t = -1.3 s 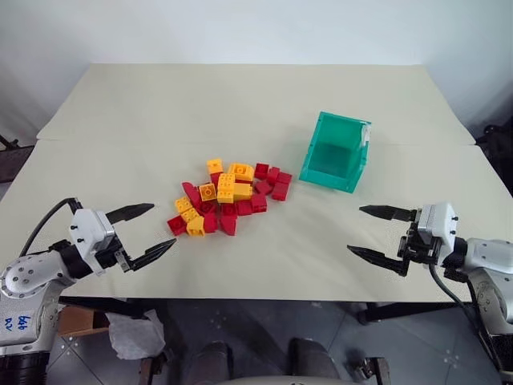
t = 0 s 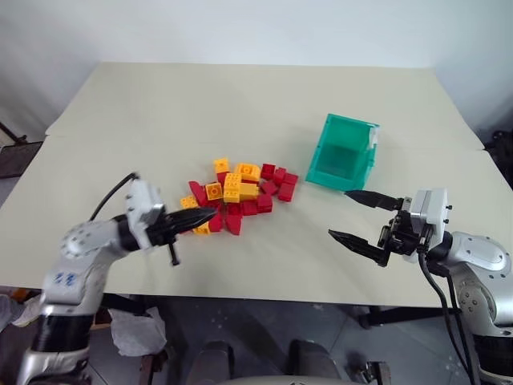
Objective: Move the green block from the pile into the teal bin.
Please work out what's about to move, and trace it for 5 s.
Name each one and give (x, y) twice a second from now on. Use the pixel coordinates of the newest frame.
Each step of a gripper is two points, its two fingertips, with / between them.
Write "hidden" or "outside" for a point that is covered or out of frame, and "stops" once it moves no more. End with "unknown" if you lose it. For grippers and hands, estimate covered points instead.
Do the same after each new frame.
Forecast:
green block: hidden (231, 192) (230, 192) (227, 192) (229, 192) (230, 192) (229, 191) (263, 183) (299, 197) (311, 216) (310, 216)
long yellow block: (232, 187) (227, 172) (233, 170) (231, 171) (233, 170) (234, 170) (234, 170) (244, 171) (246, 168) (240, 166) (240, 167)
square yellow block: (214, 191) (208, 179) (206, 176) (203, 177) (206, 177) hidden hidden (211, 177) (209, 176) stops
left gripper: (216, 209)/(216, 213) (232, 186)/(232, 189) (227, 199)/(226, 203) (187, 195)/(193, 209) (180, 188)/(193, 212) (210, 184)/(226, 206) (227, 182)/(241, 197) (264, 171)/(271, 192) (303, 184)/(306, 212) (303, 193)/(305, 228) (219, 166)/(229, 202)
right gripper: (344, 192)/(328, 230) (348, 195)/(327, 231) (343, 197)/(322, 232) (338, 201)/(320, 237) (336, 198)/(318, 236) (336, 198)/(317, 235) (337, 201)/(317, 237) (352, 202)/(330, 236) (370, 210)/(343, 242) (371, 214)/(343, 245) (343, 202)/(322, 233)

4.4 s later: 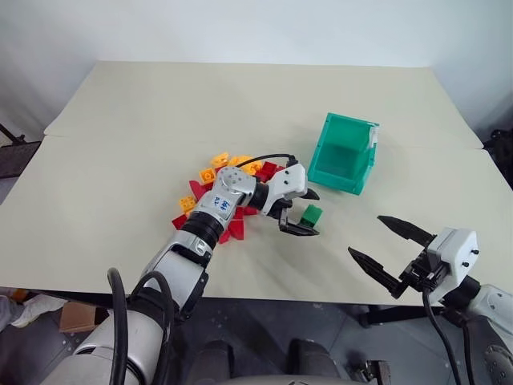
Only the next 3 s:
green block: (311, 216) (310, 216) (307, 216) (303, 213) (326, 162) (338, 139) (334, 149)
long yellow block: (240, 165) (240, 167) (236, 168) (233, 168) (231, 169) stops
square yellow block: (208, 176) (206, 176) (203, 176) (199, 177) (197, 178) stops
sloped yellow block: hidden (202, 235) (199, 236) (196, 237) (195, 238) stops
left gripper: (320, 198)/(320, 233) (236, 171)/(244, 207) (187, 196)/(201, 232) (179, 213)/(195, 251) (181, 194)/(203, 225) (174, 184)/(200, 213) (168, 185)/(194, 214)
right gripper: (377, 217)/(347, 247) (349, 205)/(326, 235) (321, 202)/(303, 229) (308, 202)/(293, 222) (328, 153)/(313, 167) (339, 128)/(320, 149) (336, 136)/(313, 165)

